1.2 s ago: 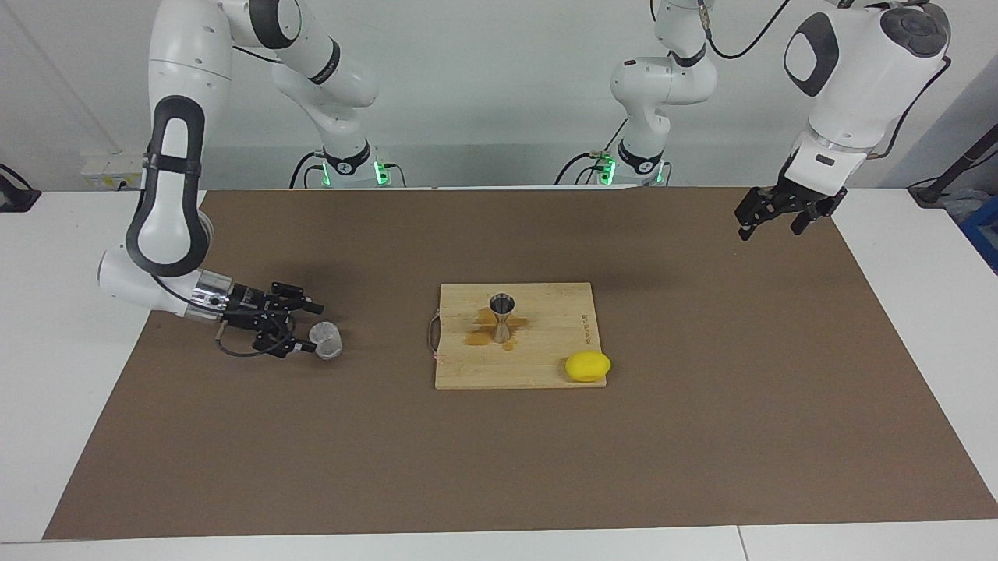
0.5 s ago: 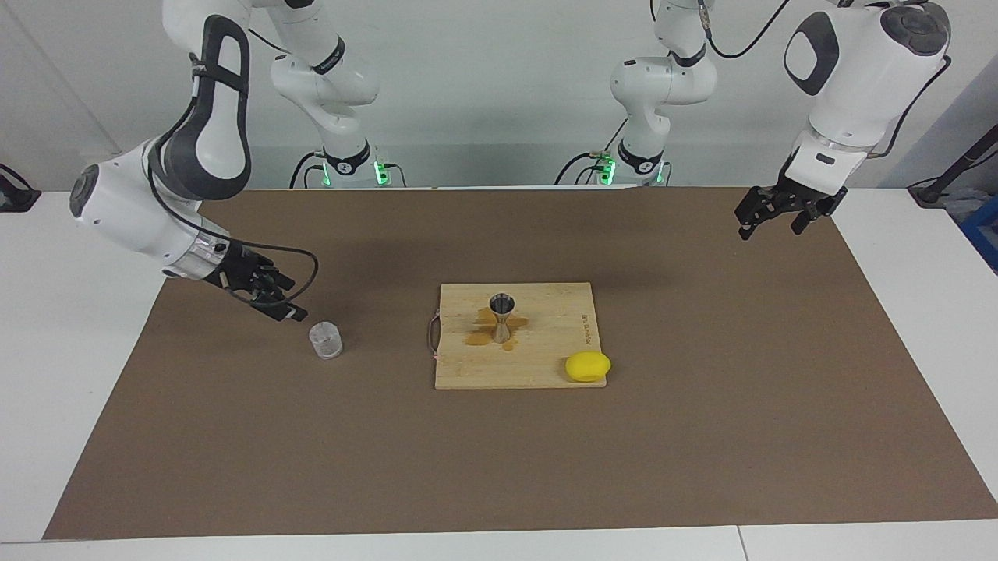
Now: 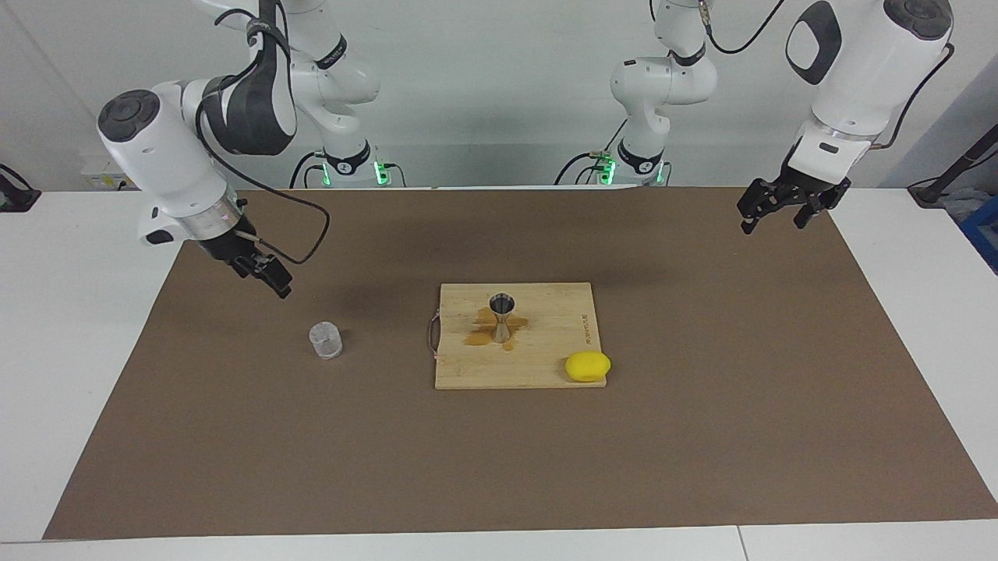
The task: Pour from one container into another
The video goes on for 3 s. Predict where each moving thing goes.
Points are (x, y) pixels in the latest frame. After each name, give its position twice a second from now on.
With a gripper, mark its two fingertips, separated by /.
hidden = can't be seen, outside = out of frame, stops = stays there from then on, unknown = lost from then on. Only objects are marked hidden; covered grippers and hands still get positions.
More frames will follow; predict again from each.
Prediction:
robot's right gripper: (246, 274)/(284, 292) (210, 211)/(262, 222) (197, 197)/(252, 207) (205, 194)/(259, 204) stops

